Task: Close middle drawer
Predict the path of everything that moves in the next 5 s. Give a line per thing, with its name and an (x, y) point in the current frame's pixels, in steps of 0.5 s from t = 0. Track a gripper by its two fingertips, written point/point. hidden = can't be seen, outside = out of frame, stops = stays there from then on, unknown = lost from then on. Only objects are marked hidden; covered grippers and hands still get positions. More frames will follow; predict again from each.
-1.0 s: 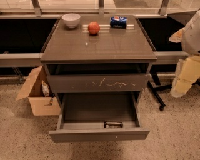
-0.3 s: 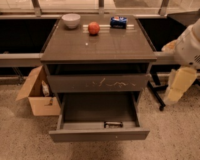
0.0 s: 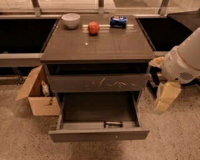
dark wrapped snack bar: (113, 125) (113, 125) (113, 125) (113, 125) (113, 125) (113, 125) (113, 125) (113, 125) (113, 125) (113, 122) (113, 120)
robot gripper: (150, 63)/(158, 112) (139, 77)/(149, 123) (136, 83)/(146, 127) (128, 102)/(139, 139) (123, 122)/(130, 141) (120, 136)/(123, 141) (119, 139)/(121, 143) (117, 141)/(119, 143) (113, 140)/(115, 143) (113, 138)/(115, 142) (111, 135)/(114, 142)

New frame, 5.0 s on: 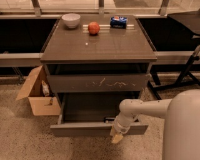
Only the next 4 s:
gray drawer: (99, 115) (99, 110) (99, 109) (99, 108) (99, 108) (99, 108) (99, 107) (99, 105) (98, 102)
dark wrapped snack bar: (113, 120) (112, 113) (112, 110) (112, 110) (112, 110) (112, 109) (112, 107) (112, 106) hidden
robot gripper: (111, 135)/(114, 142) (112, 123)/(119, 146) (113, 120)/(119, 143) (114, 121)/(118, 135) (115, 122)/(116, 128) (116, 120)/(117, 122) (117, 118)/(117, 119) (118, 112)/(120, 120) (120, 102)/(124, 128)

